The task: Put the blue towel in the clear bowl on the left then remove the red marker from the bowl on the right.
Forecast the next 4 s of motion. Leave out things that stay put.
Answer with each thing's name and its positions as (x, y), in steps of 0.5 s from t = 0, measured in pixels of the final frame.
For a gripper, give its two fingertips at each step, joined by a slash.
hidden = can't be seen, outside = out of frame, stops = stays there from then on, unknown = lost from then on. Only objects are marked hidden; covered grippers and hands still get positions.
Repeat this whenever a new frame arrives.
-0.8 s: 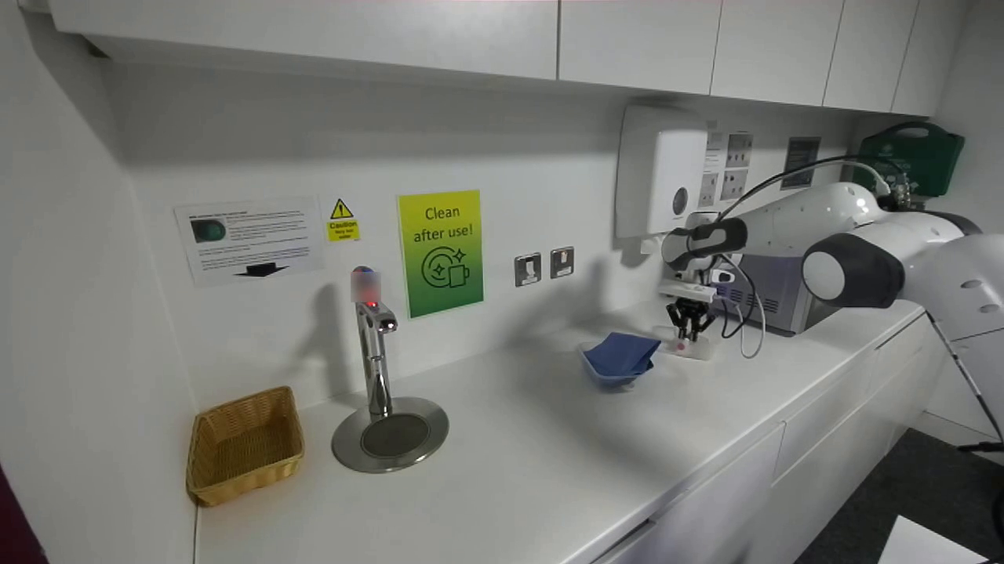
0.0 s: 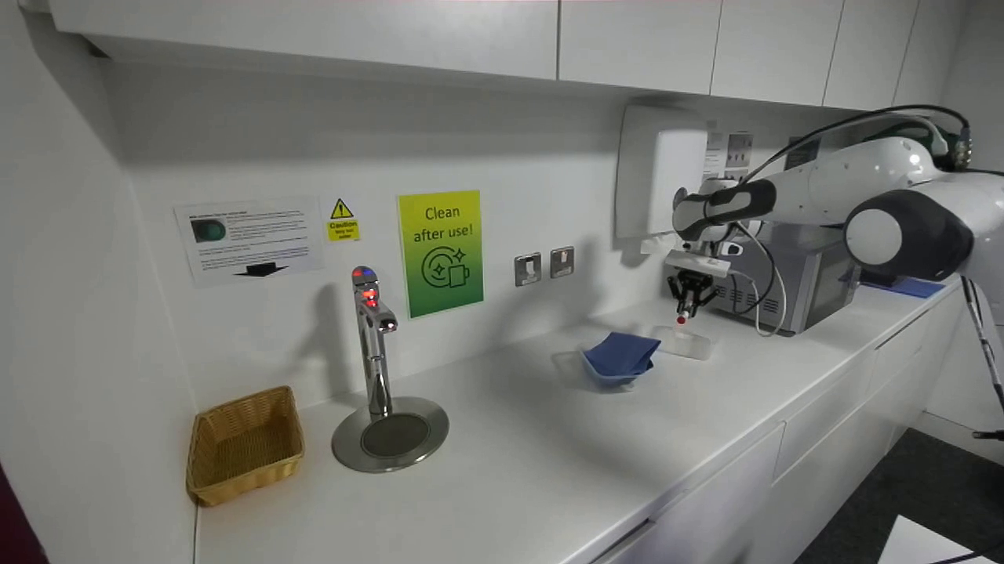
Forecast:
red marker: (687, 313) (699, 325) (704, 348) (708, 361) (710, 369) (710, 377) (711, 384) stops
gripper: (690, 317)/(682, 315) (703, 328)/(694, 327) (712, 354)/(704, 355) (719, 366)/(712, 369) (719, 378)/(713, 381) (722, 381)/(716, 384) (732, 378)/(711, 387) (737, 361)/(702, 368) (747, 331)/(705, 329)

